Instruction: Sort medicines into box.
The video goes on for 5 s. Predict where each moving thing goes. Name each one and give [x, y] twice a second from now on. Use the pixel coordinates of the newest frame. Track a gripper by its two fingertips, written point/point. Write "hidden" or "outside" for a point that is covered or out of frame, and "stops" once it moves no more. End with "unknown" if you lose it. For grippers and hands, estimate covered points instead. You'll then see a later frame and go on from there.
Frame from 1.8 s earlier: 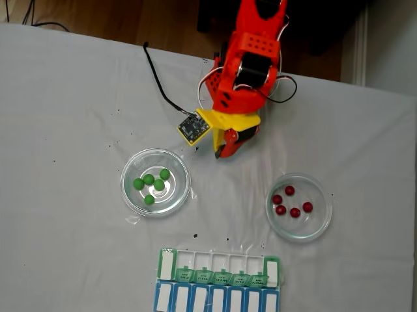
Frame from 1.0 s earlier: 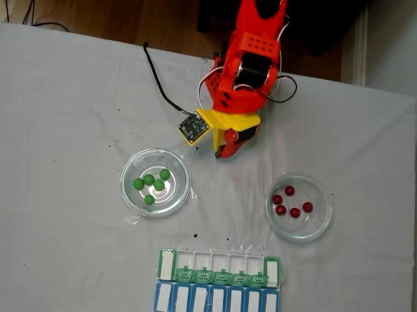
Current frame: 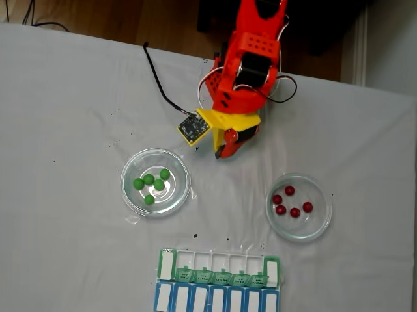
robot gripper: [217, 156]/[220, 157] [221, 158]/[223, 159] [231, 161]/[233, 162] [250, 163]/[253, 164] [270, 165]/[273, 167] [286, 171]/[289, 173] [300, 184]/[305, 188] [299, 196]/[305, 203] [294, 204]/[302, 213] [292, 207]/[301, 217] [291, 207]/[301, 218]

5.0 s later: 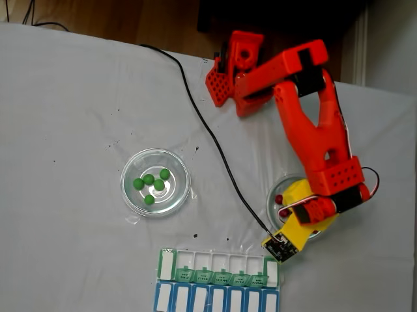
robot gripper: [291, 207]/[301, 218] [291, 208]/[301, 218] [291, 208]/[301, 218] [292, 208]/[301, 218] [293, 209]/[301, 218] [293, 210]/[300, 218] [293, 210]/[301, 218] [294, 211]/[301, 219] [294, 212]/[301, 220] [288, 222]/[292, 231] [261, 245]/[263, 254]

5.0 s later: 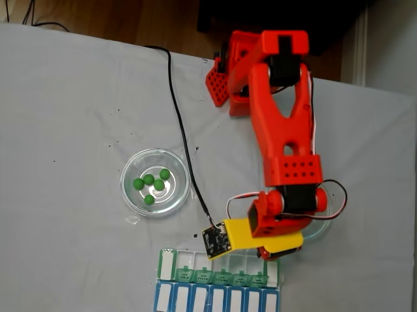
robot gripper: [261, 245]/[263, 254] [254, 259]/[256, 268] [253, 259]/[258, 276] [252, 260]/[259, 283] [252, 257]/[256, 275] [257, 249]/[260, 262] [282, 224]/[287, 235] [294, 208]/[301, 218] [290, 205]/[299, 213] [287, 204]/[297, 213] [284, 205]/[294, 213]

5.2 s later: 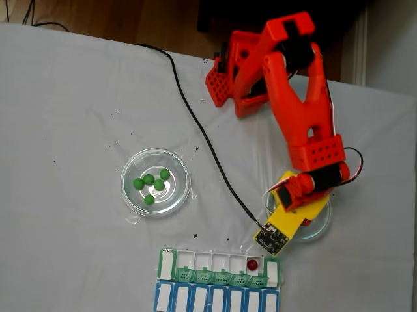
robot gripper: [282, 205]/[293, 213] [281, 206]/[292, 214] [280, 206]/[291, 214] [279, 207]/[291, 215] [279, 207]/[291, 215] [279, 208]/[289, 215] [280, 209]/[288, 215] [280, 209]/[288, 215] [282, 208]/[290, 215] [289, 212]/[295, 220] [275, 226]/[279, 235]

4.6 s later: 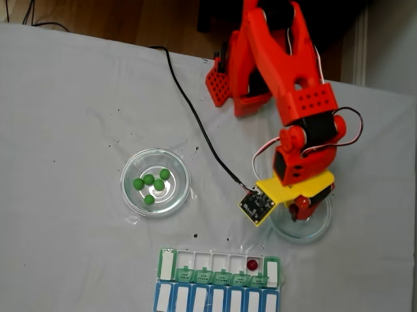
red pill: [294, 218] hidden hidden hidden hidden hidden hidden hidden hidden [234, 263] [234, 263]
robot gripper: [291, 213]/[296, 222] [271, 229]/[274, 238] [251, 245]/[253, 255] [231, 261]/[231, 271] [233, 261]/[233, 271] [234, 262]/[235, 272] [235, 263]/[236, 274] [233, 263]/[236, 278] [233, 262]/[235, 280] [233, 258]/[237, 275] [244, 237]/[247, 251]

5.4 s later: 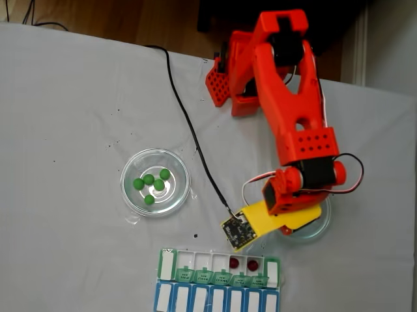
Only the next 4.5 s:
red pill: hidden hidden [280, 196] [280, 196] [279, 197] [279, 198] [279, 199] [276, 204] [276, 207] [276, 209]
robot gripper: [272, 214]/[279, 226] [288, 198]/[296, 208] [287, 194]/[296, 204] [285, 192]/[294, 202] [284, 190]/[293, 201] [284, 190]/[294, 200] [283, 189]/[294, 198] [281, 191]/[292, 201] [280, 193]/[290, 203] [278, 194]/[289, 204]

